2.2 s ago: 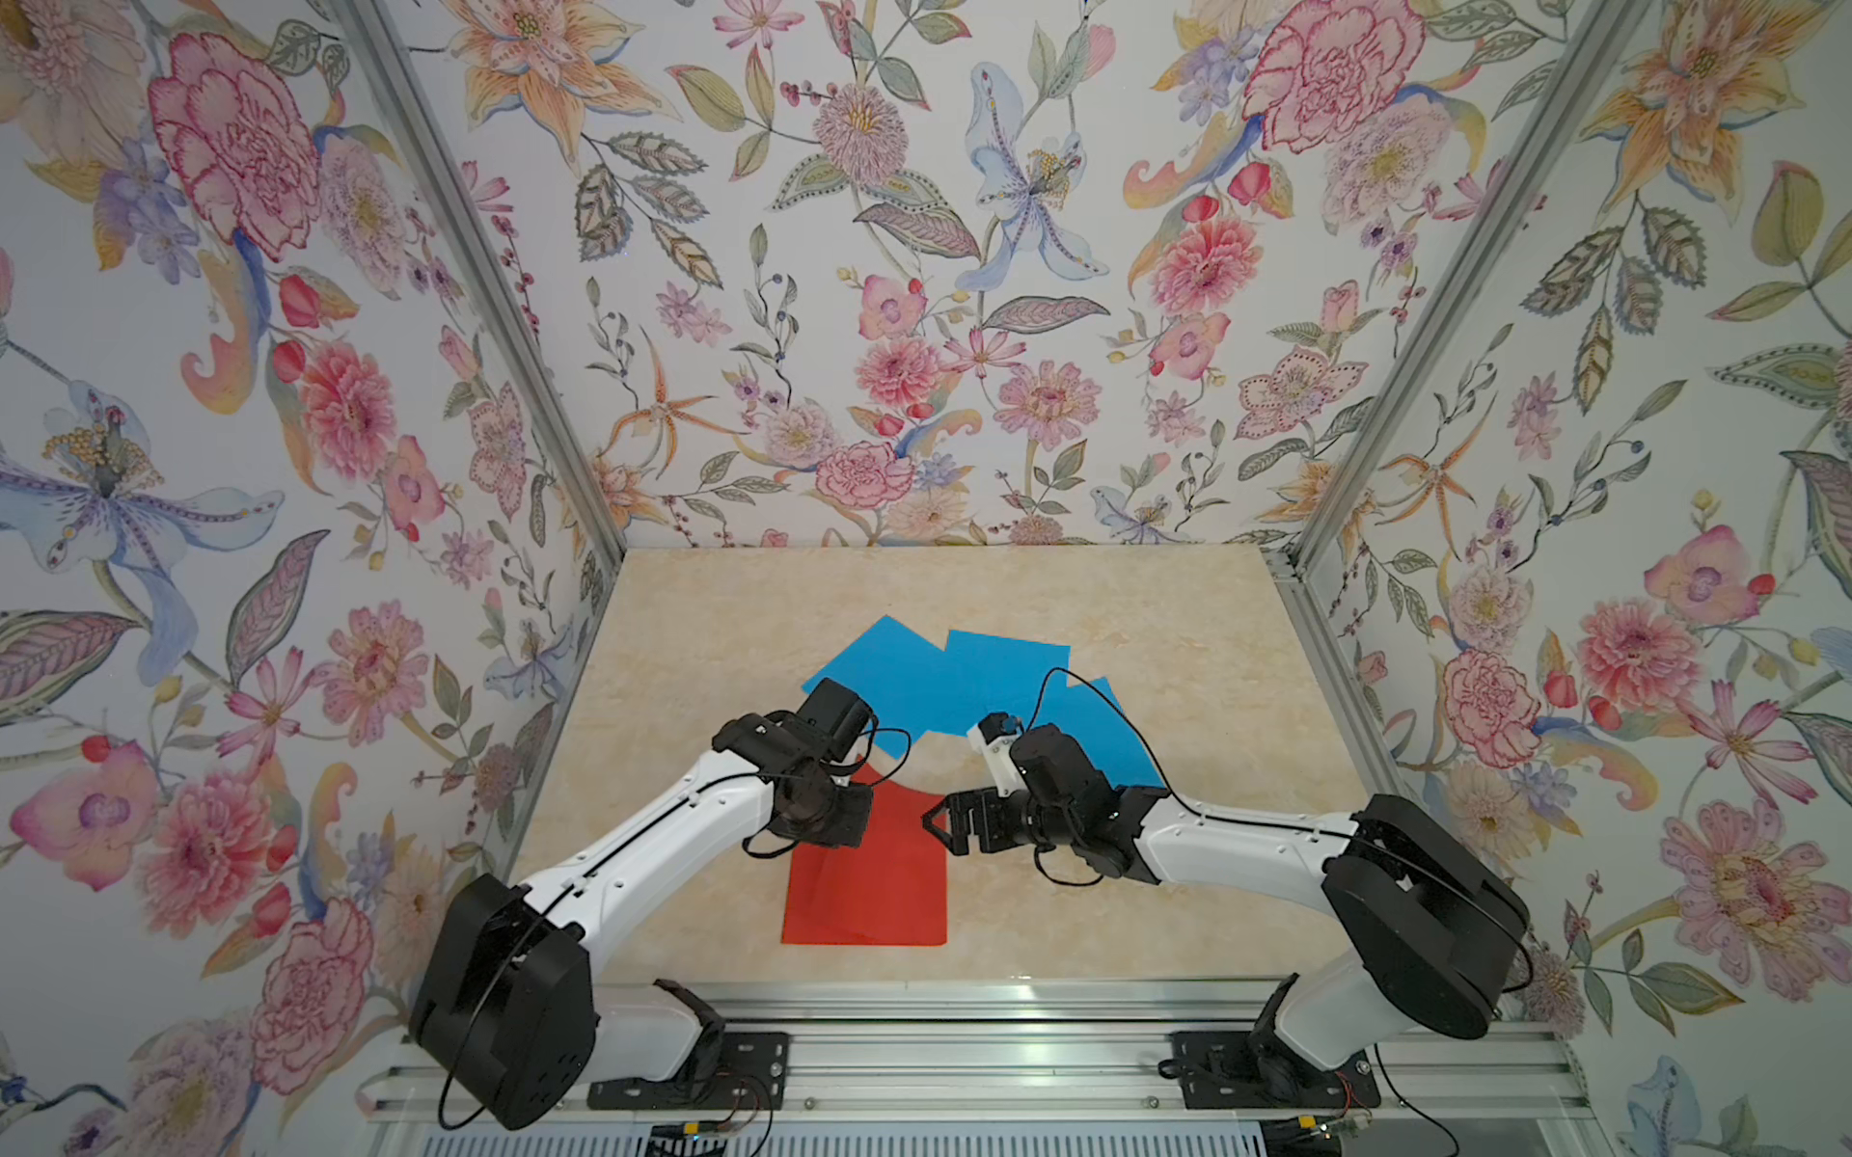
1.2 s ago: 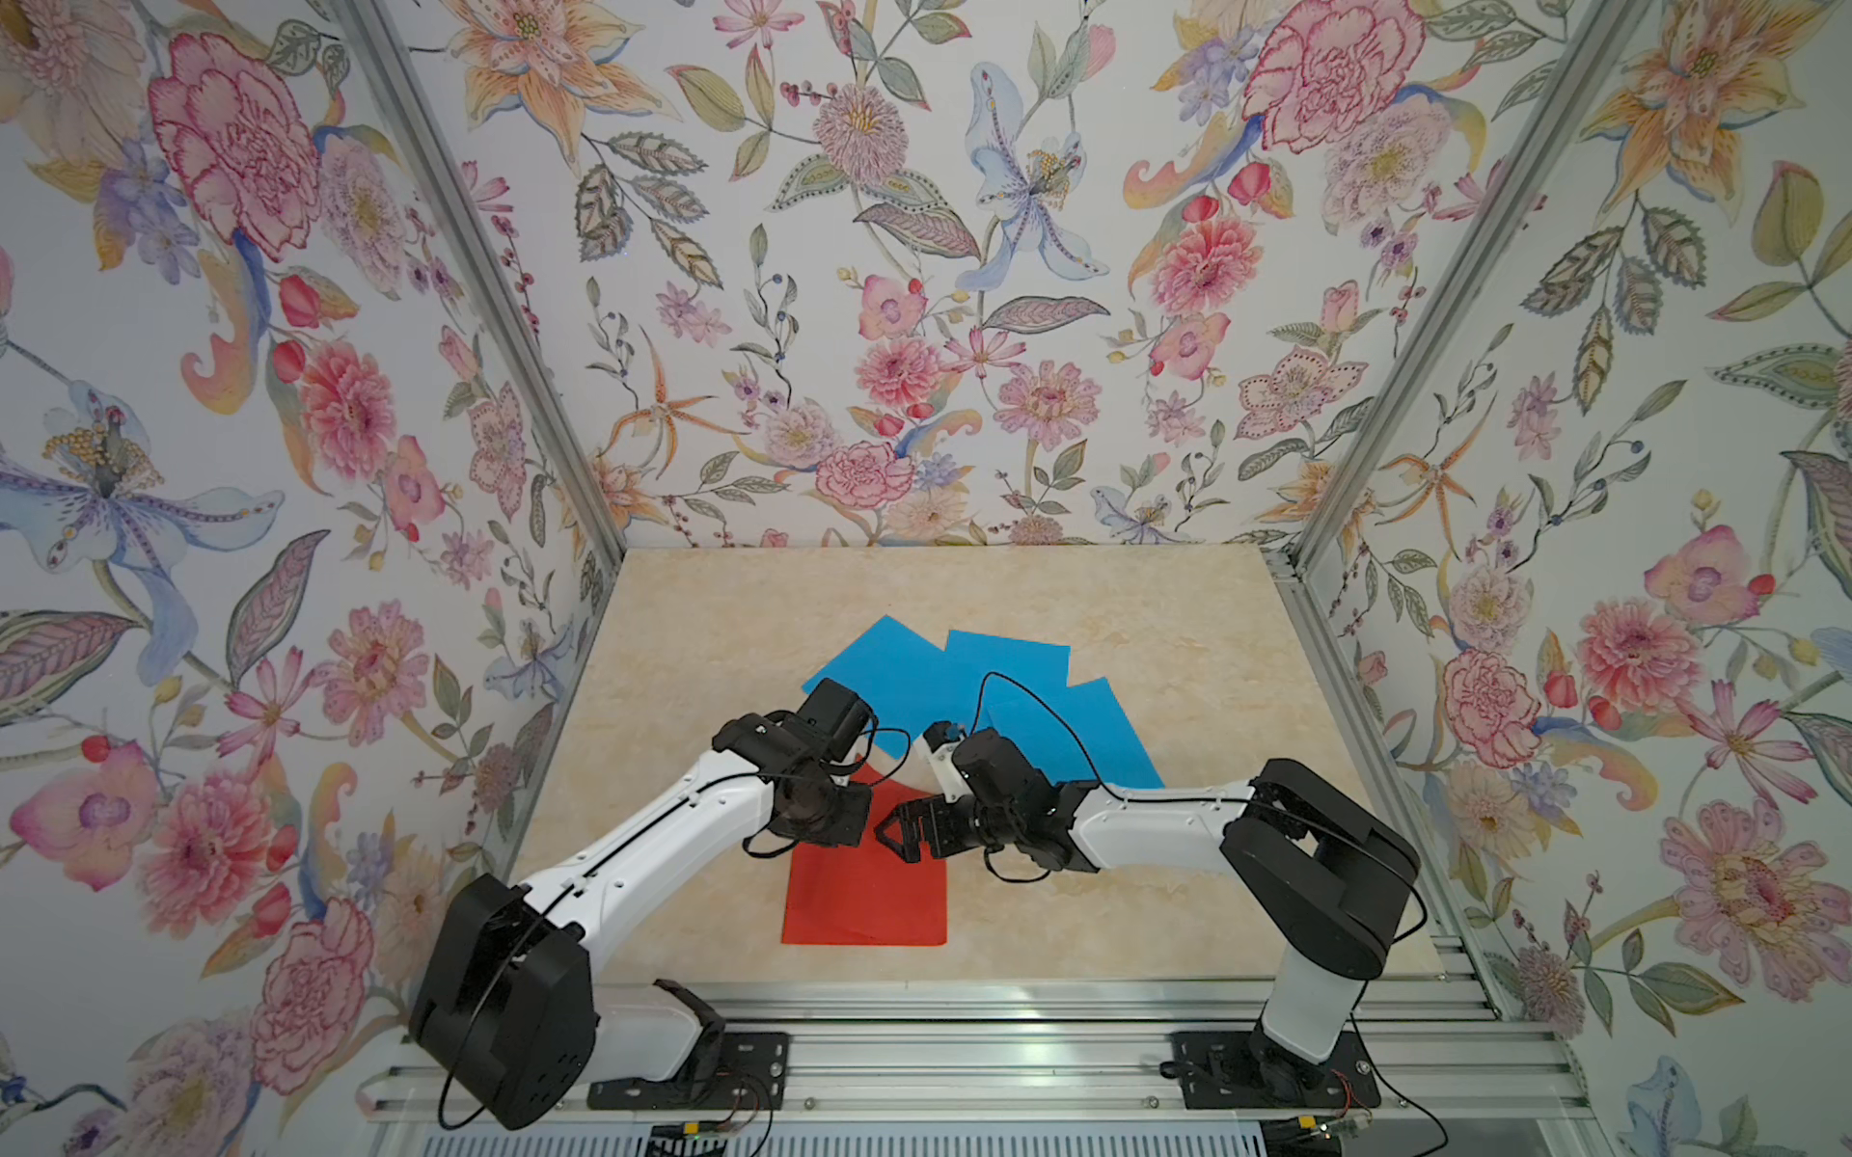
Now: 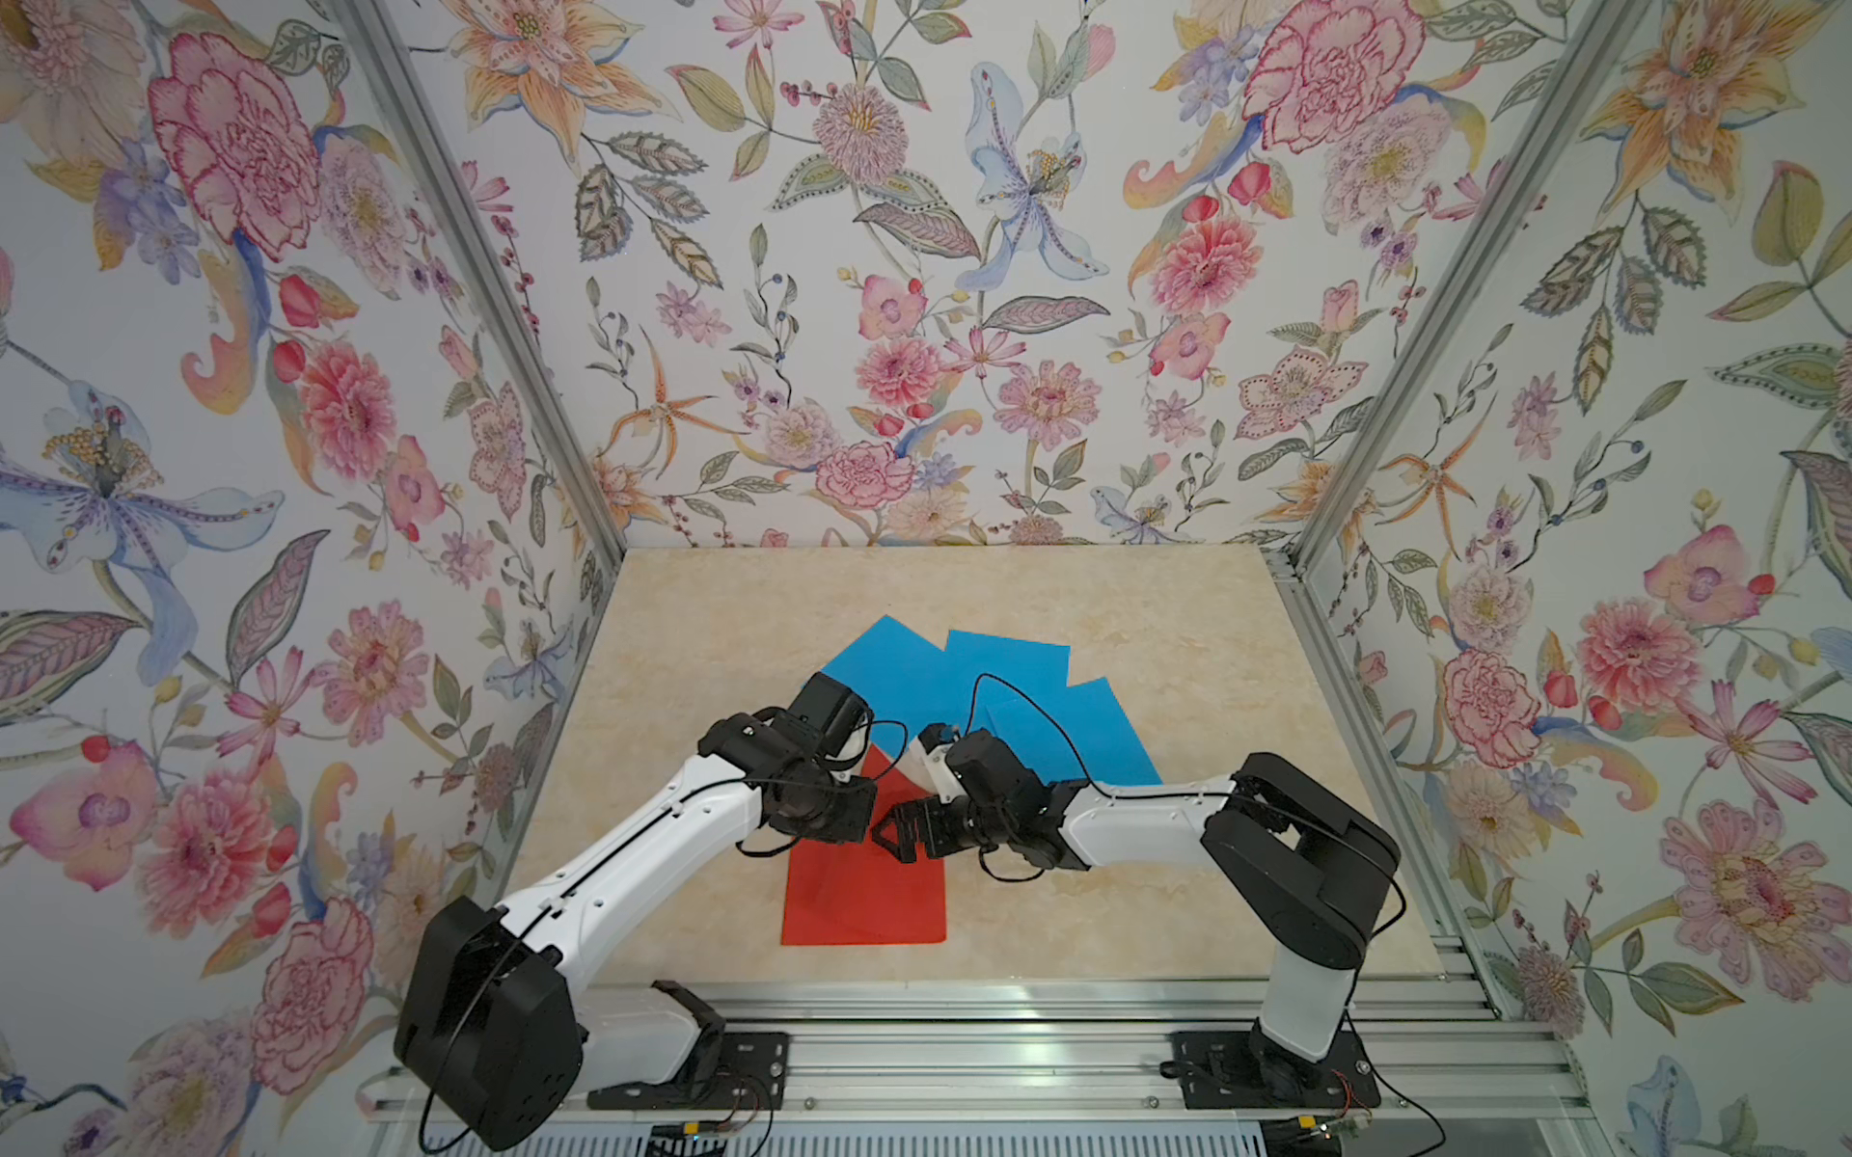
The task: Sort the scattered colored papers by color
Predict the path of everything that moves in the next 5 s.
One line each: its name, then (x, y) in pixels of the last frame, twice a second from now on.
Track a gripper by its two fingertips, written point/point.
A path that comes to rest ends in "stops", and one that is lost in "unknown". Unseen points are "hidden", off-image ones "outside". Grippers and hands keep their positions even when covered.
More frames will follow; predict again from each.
robot's left gripper: (853, 825)/(853, 825) (840, 836)/(840, 836) (817, 840)/(841, 843) (788, 803)/(860, 809) (791, 773)/(859, 776) (893, 732)/(947, 729) (947, 714)/(993, 710) (968, 713)/(1011, 708) (978, 723)/(1020, 717) stops
robot's right gripper: (873, 835)/(926, 821) (872, 835)/(926, 821) (870, 836)/(923, 822) (869, 835)/(922, 821) (880, 826)/(939, 811) (1051, 694)/(1112, 703) (1071, 737)/(1127, 752) stops

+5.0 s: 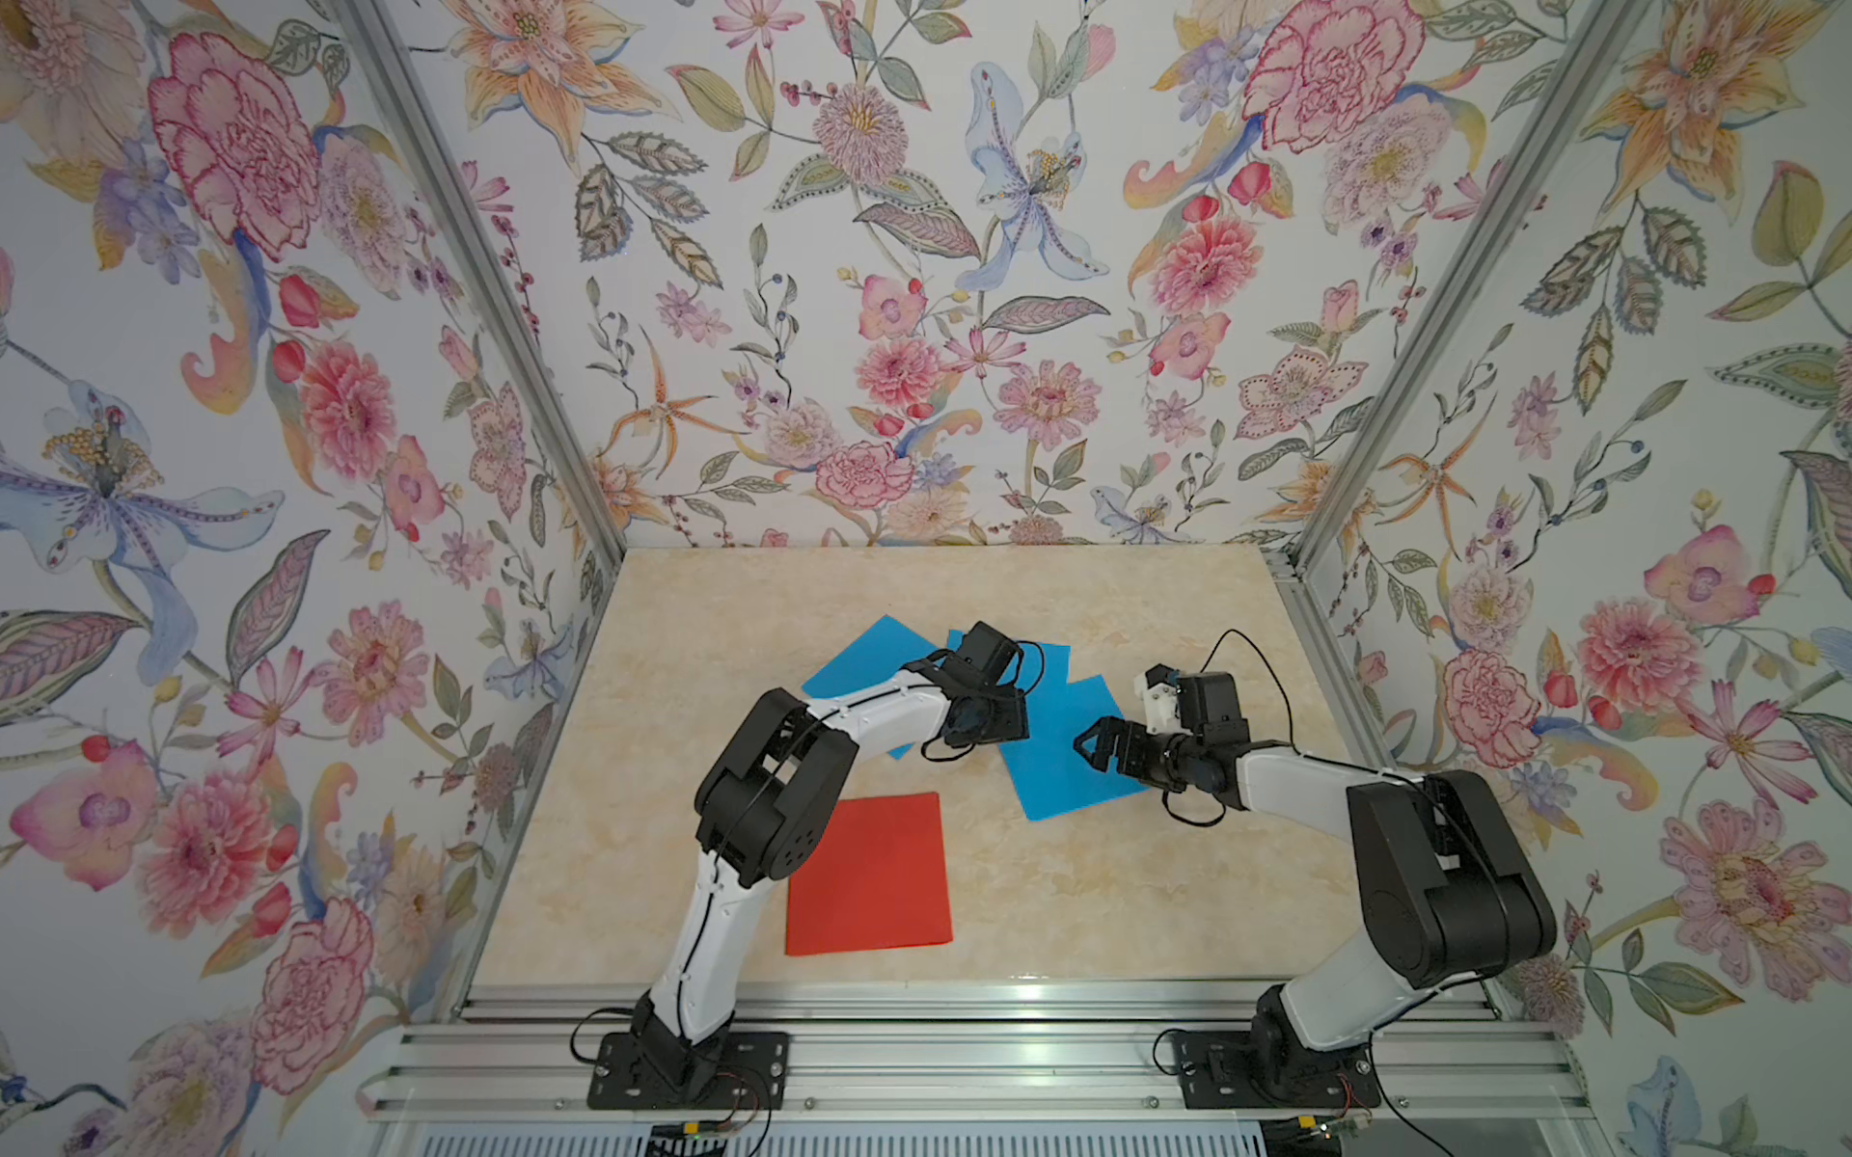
blue paper sheet: (1071, 746) (1071, 746) (1071, 749) (1071, 747) (1071, 746) (1072, 746) (1070, 748) (1065, 752) (1047, 827) (1053, 862) (1053, 867)
robot's left gripper: (986, 730)/(1026, 724) (996, 728)/(1034, 717) (993, 745)/(1029, 725) (999, 747)/(1030, 724) (1006, 748)/(1028, 732) (1018, 753)/(1020, 751) (1035, 722)/(1035, 722) (1030, 732)/(1030, 732) (1001, 814)/(1001, 814) (1002, 849)/(1002, 849) (998, 856)/(998, 856)
robot's right gripper: (1075, 745)/(1127, 761) (1075, 745)/(1126, 761) (1074, 745)/(1125, 760) (1073, 745)/(1124, 761) (1072, 745)/(1122, 761) (1072, 745)/(1122, 761) (1074, 734)/(1125, 750) (1107, 682)/(1164, 693) (1080, 763)/(1134, 775) (1038, 806)/(1092, 815) (1032, 813)/(1087, 823)

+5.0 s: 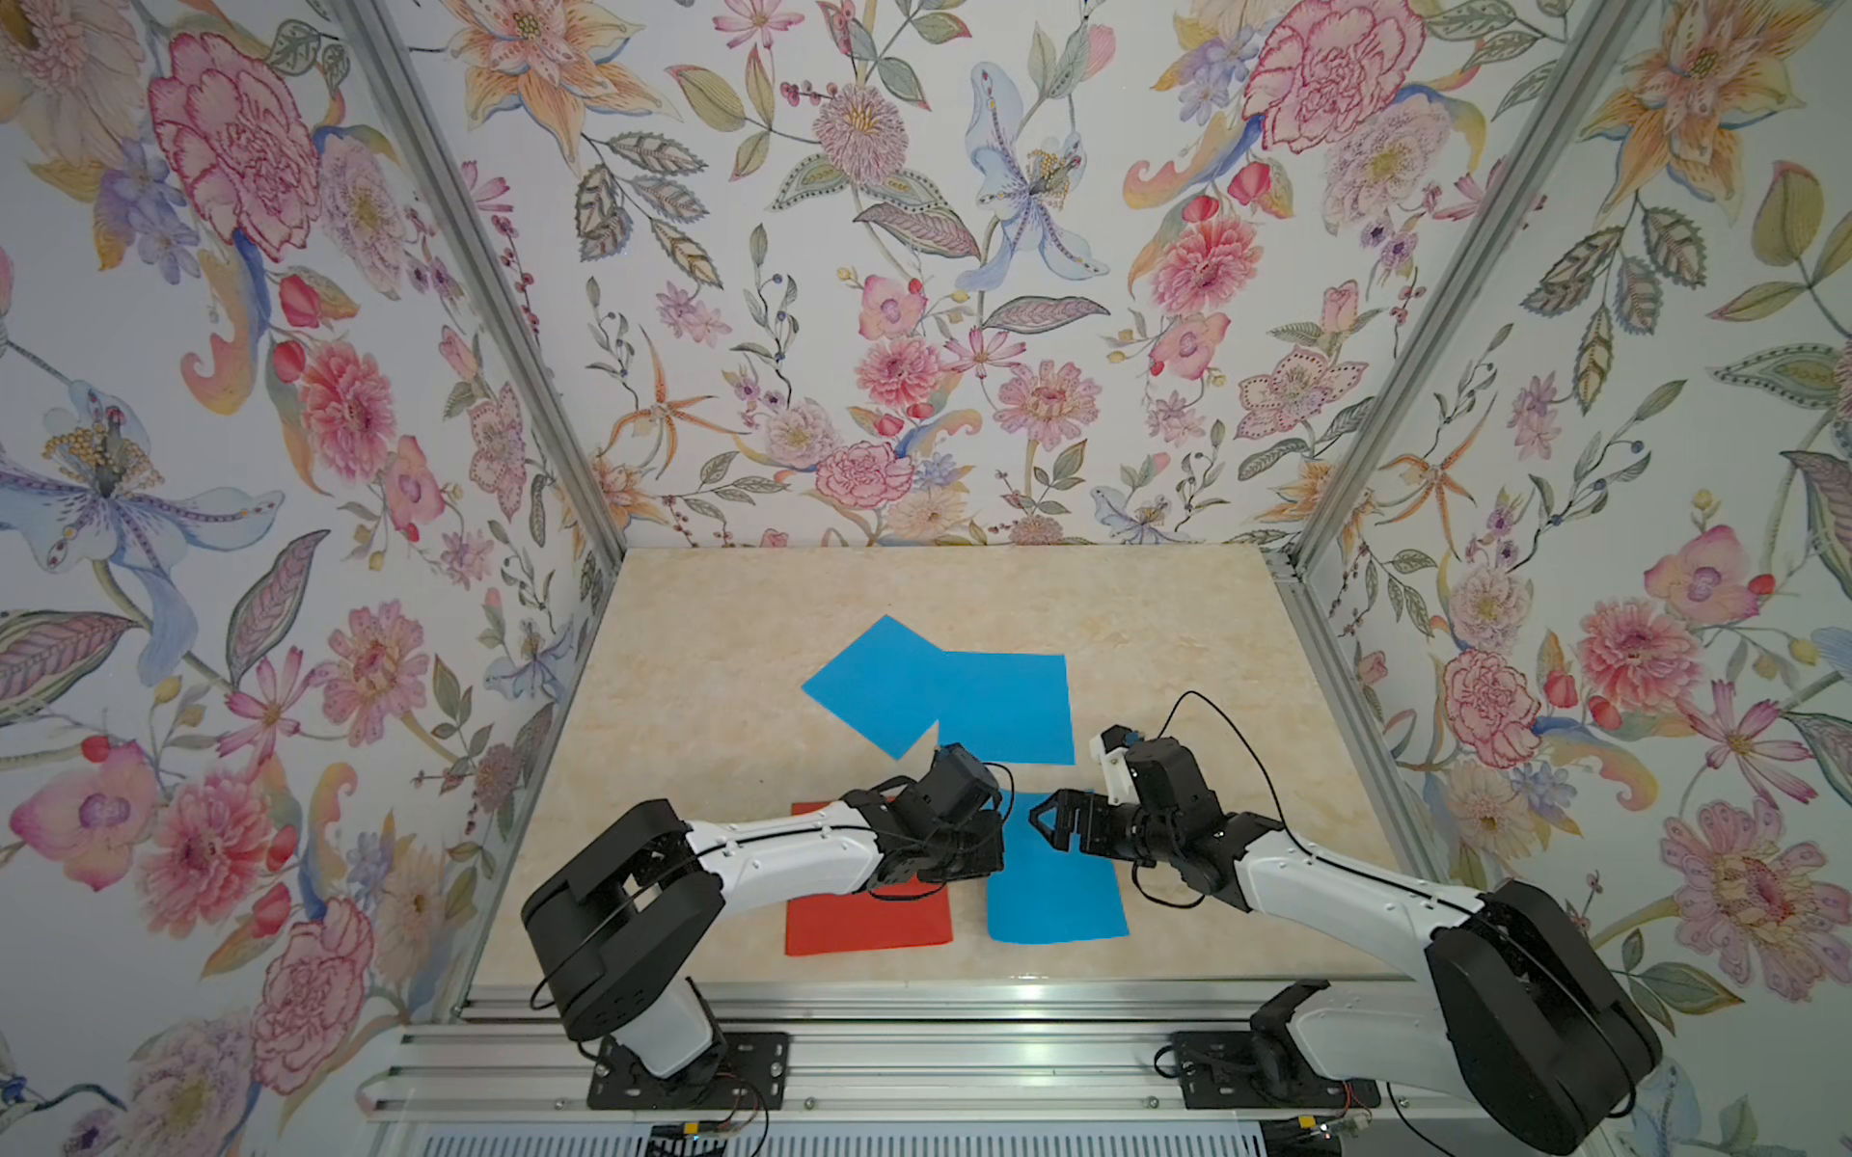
robot's left gripper: (998, 856)/(998, 856) (995, 861)/(995, 861) (959, 866)/(989, 864) (924, 768)/(957, 767) (868, 677)/(888, 673) (820, 682)/(833, 678) (800, 685)/(813, 679) (798, 690)/(813, 684) (799, 688)/(813, 683) (810, 680)/(823, 673) (816, 692)/(827, 683)
robot's right gripper: (1031, 816)/(1086, 826) (1023, 822)/(1078, 830) (1030, 828)/(1088, 836) (1033, 809)/(1093, 817) (966, 690)/(1018, 697) (902, 678)/(947, 687) stops

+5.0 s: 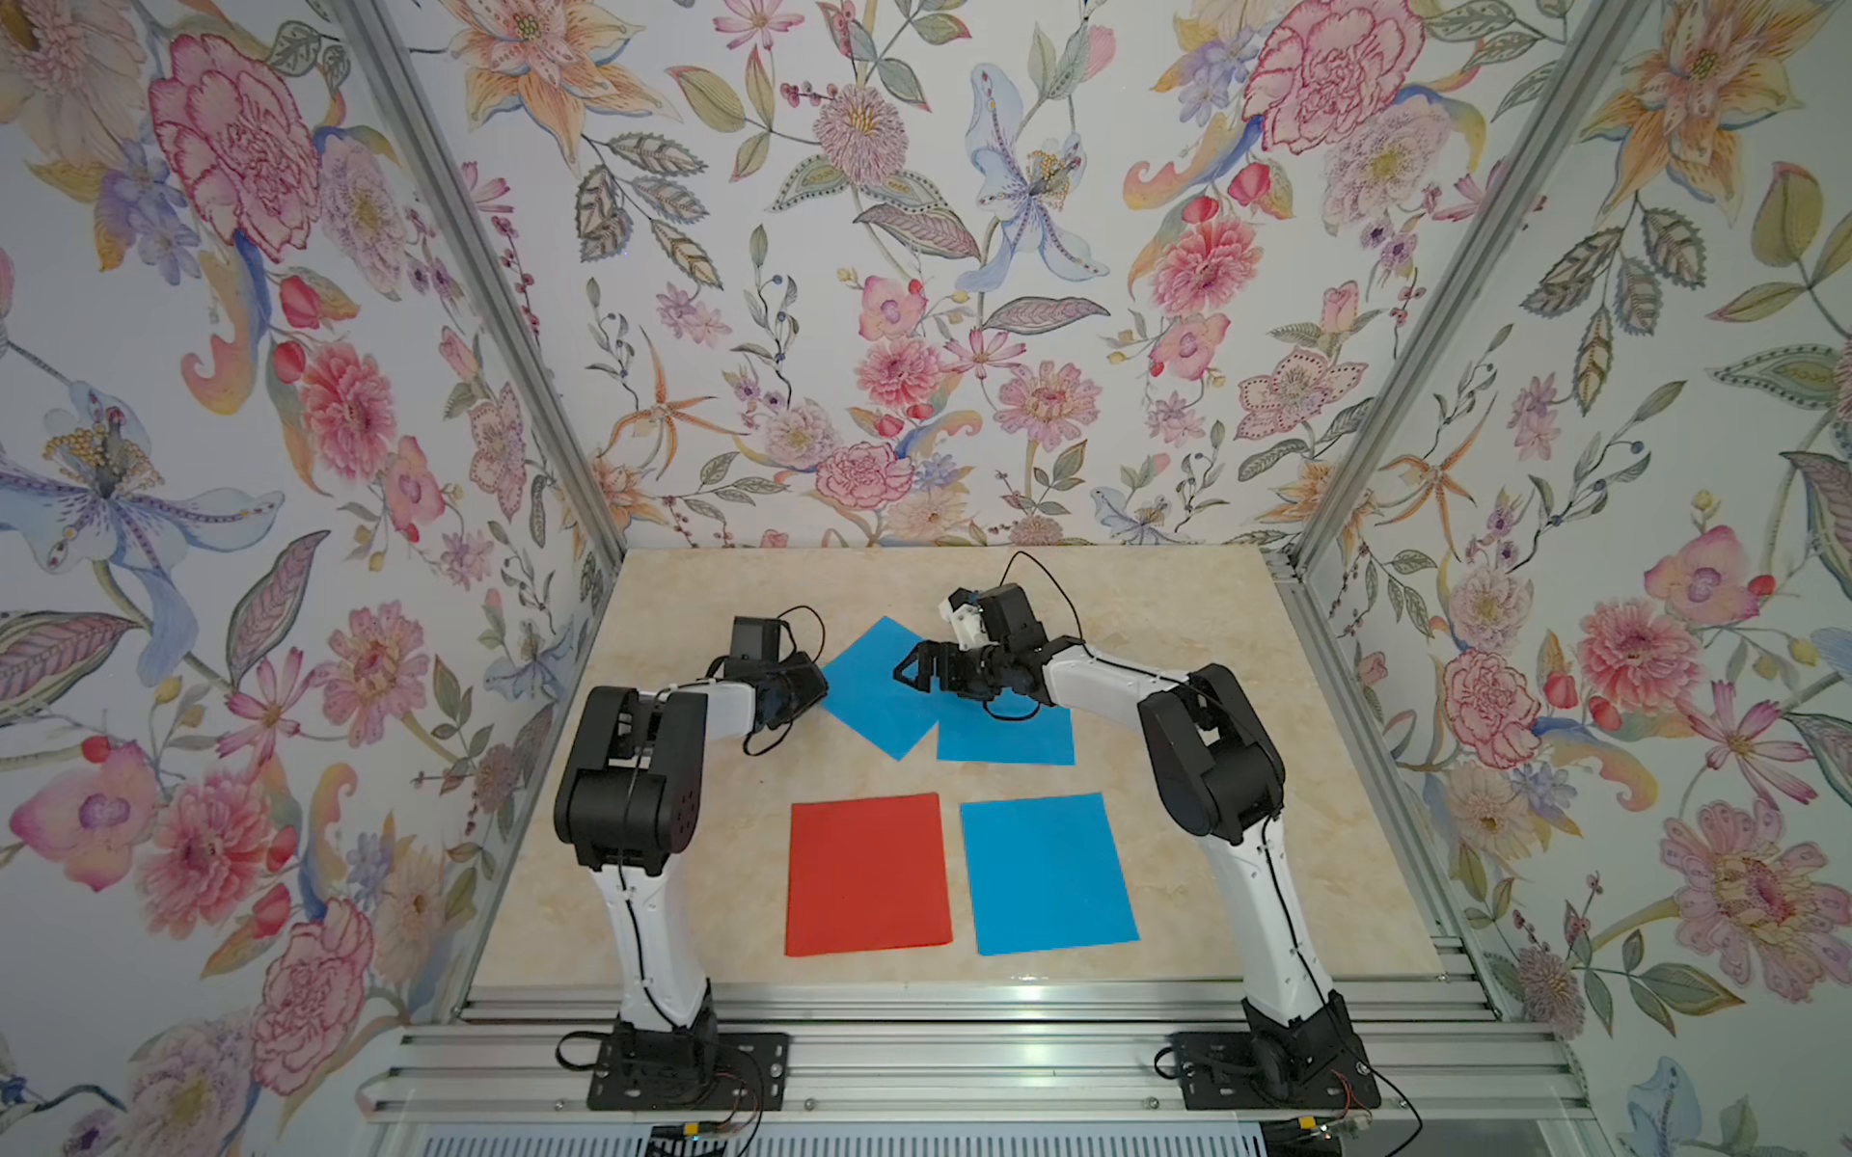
blue paper sheet: (891, 686) (892, 686) (895, 686) (897, 686) (905, 670) (923, 631) (1065, 700) (1158, 771) (1155, 830) (1126, 857) (1097, 864)
robot's left gripper: (816, 692)/(827, 683) (825, 694)/(836, 685) (851, 708)/(861, 698) (857, 711)/(858, 709) (859, 712)/(859, 712) (926, 630)/(926, 630) (1089, 696)/(1089, 696) (1141, 755)/(1141, 755) (1123, 807)/(1123, 807) (1081, 842)/(1081, 842) (1046, 837)/(1046, 837)
robot's right gripper: (894, 674)/(939, 682) (894, 674)/(939, 681) (894, 674)/(938, 682) (893, 674)/(938, 681) (898, 677)/(944, 683) (1032, 562)/(1097, 563) (1137, 673)/(1206, 687) (1146, 676)/(1214, 690) (1130, 762)/(1193, 780) (1123, 783)/(1182, 804) (1098, 806)/(1156, 822)

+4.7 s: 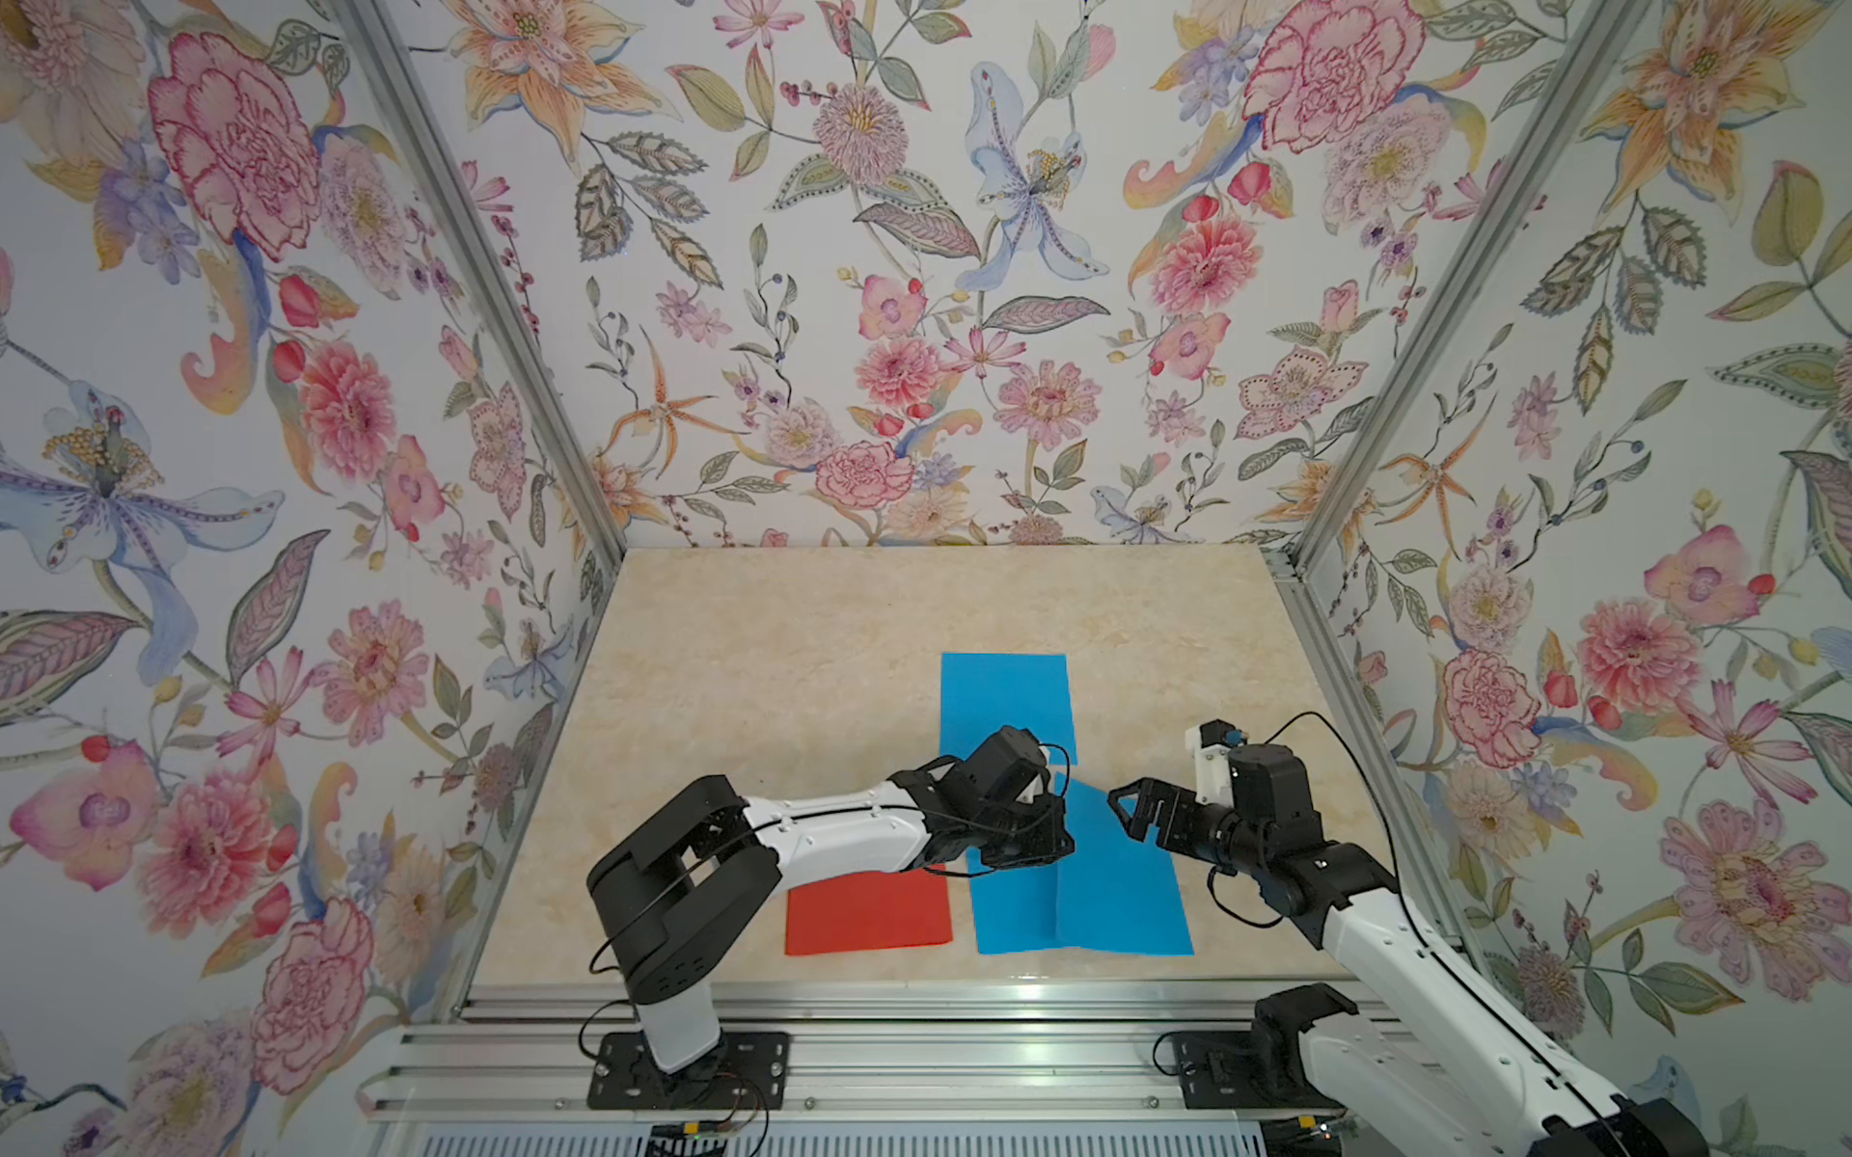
blue paper sheet: (1114, 868) (1085, 862) (1075, 864) (1067, 865) (1063, 865) stops
robot's left gripper: (1071, 845)/(1071, 845) (1039, 838)/(1039, 838) (1022, 837)/(1022, 837) (1019, 843)/(1019, 843) (1015, 841)/(1015, 841) (1010, 845)/(1010, 845) (1010, 845)/(1010, 845) (1010, 845)/(1010, 845) (949, 830)/(975, 826) (904, 793)/(935, 789) (917, 686)/(946, 681)
robot's right gripper: (1110, 797)/(1168, 815) (1096, 803)/(1153, 819) (1089, 805)/(1145, 820) (1073, 808)/(1130, 821) (1066, 808)/(1122, 821) (1057, 811)/(1113, 823) (1042, 823)/(1099, 833) (1041, 822)/(1098, 832) (1042, 821)/(1100, 831) (1046, 819)/(1107, 830) (1010, 693)/(1068, 700)

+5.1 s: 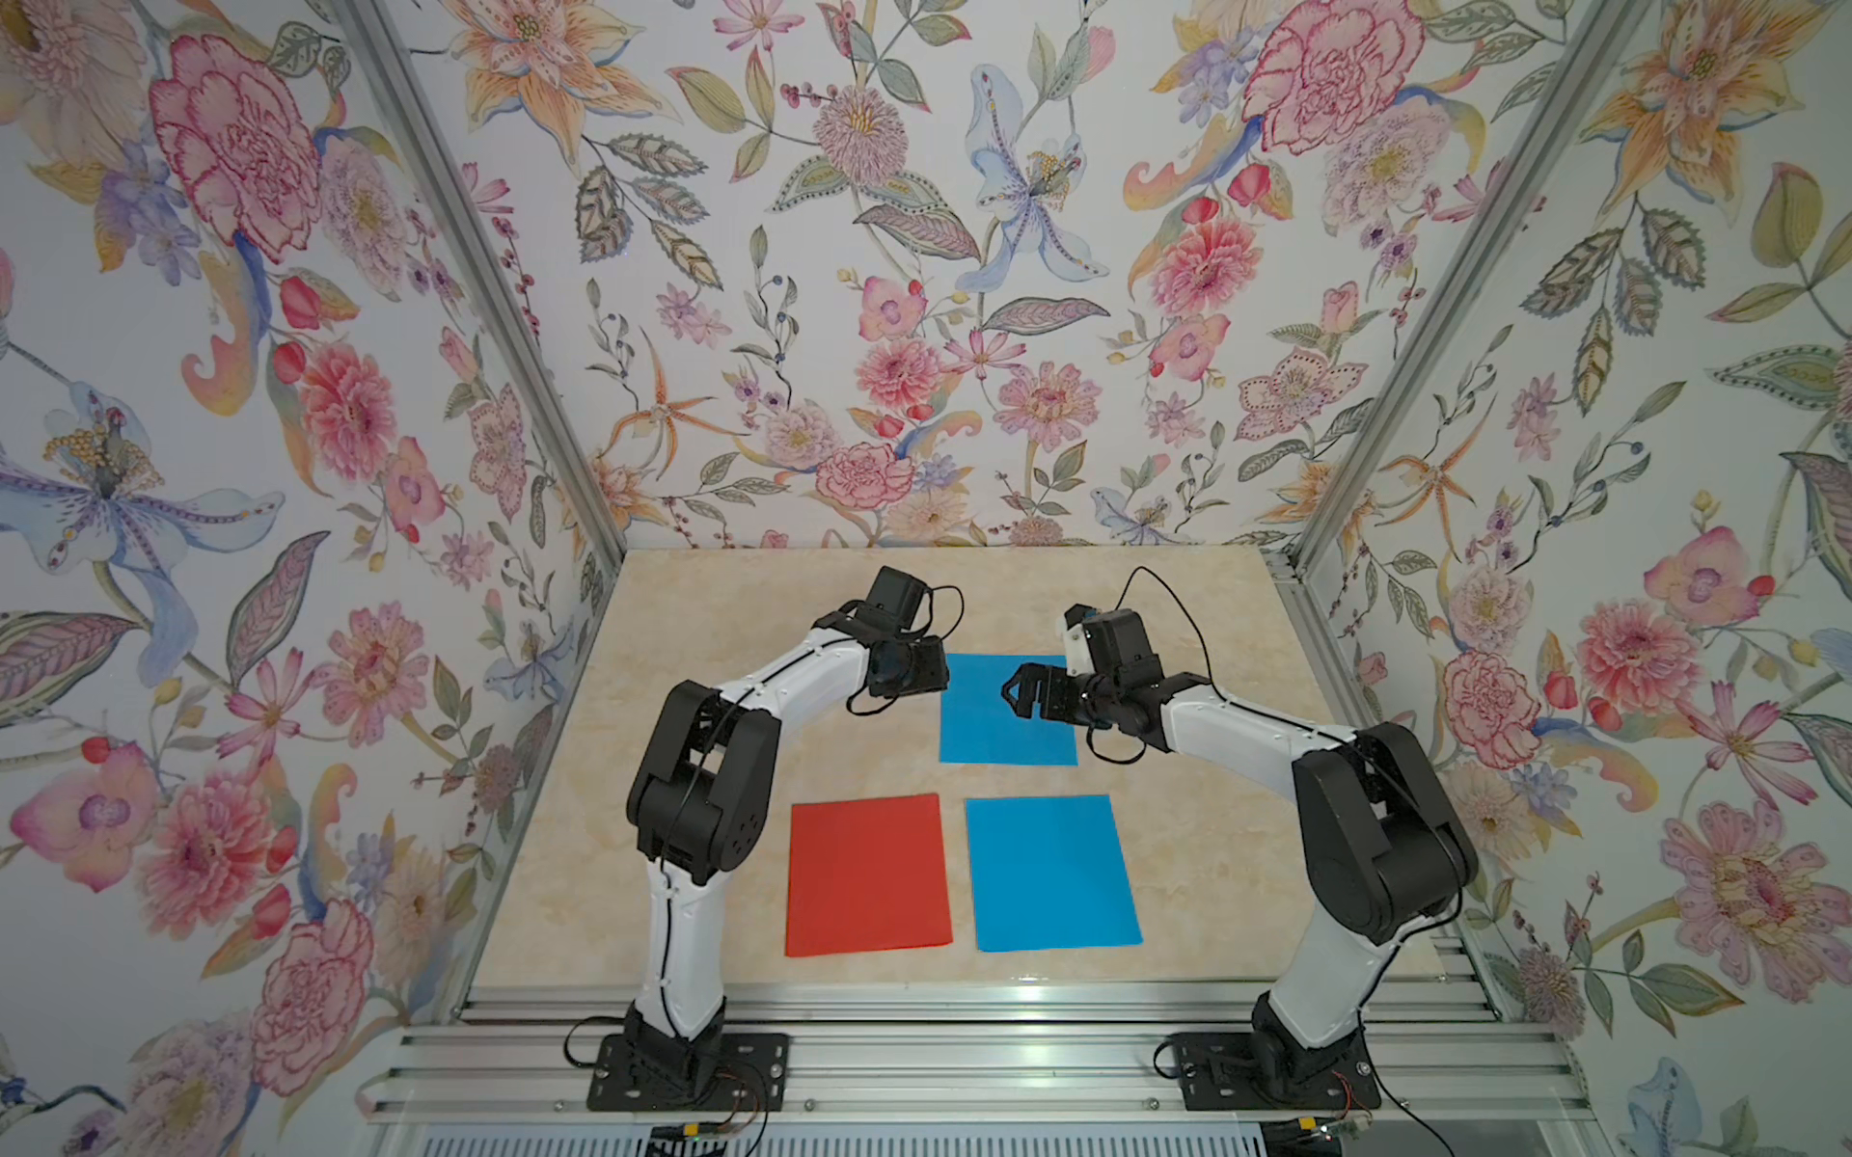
robot's left gripper: (922, 679)/(949, 674) (935, 677)/(959, 672) (932, 681)/(956, 676) (932, 685)/(955, 681) (941, 689)/(964, 683) (956, 687)/(978, 680) (975, 693)/(995, 685) (971, 708)/(989, 699) (975, 699)/(990, 684) stops

